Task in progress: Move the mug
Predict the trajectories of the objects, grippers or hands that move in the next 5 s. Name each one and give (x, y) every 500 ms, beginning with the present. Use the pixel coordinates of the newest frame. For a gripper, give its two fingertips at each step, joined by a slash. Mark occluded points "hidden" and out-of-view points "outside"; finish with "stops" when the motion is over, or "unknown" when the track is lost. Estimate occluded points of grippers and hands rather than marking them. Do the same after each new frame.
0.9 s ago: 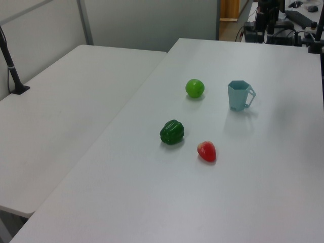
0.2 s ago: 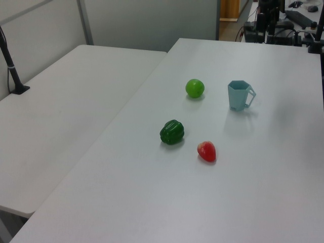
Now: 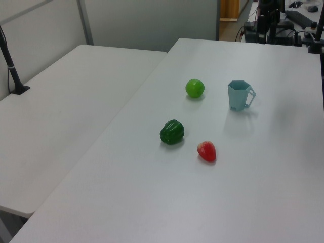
light blue hexagonal mug: (240, 95) (240, 95) (240, 95) (240, 95) (240, 95) (240, 95) (239, 95) (235, 95) (234, 92) (231, 84) (231, 72)
gripper: (272, 37)/(263, 44) (274, 49)/(265, 57) (266, 75)/(257, 84) (259, 89)/(252, 99) (257, 93)/(251, 102) (256, 96)/(252, 103) (255, 99)/(252, 104) (252, 98)/(250, 101) (252, 98)/(250, 100) (247, 90)/(245, 92) (247, 77)/(245, 79)

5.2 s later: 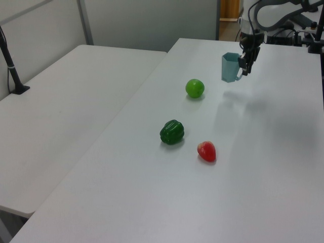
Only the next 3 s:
light blue hexagonal mug: (232, 67) (236, 61) (240, 63) stops
gripper: (248, 73)/(245, 75) (250, 68)/(247, 69) (256, 70)/(253, 72) (257, 70)/(252, 73) (258, 57)/(246, 64) (259, 43)/(248, 50) (255, 38)/(244, 46)

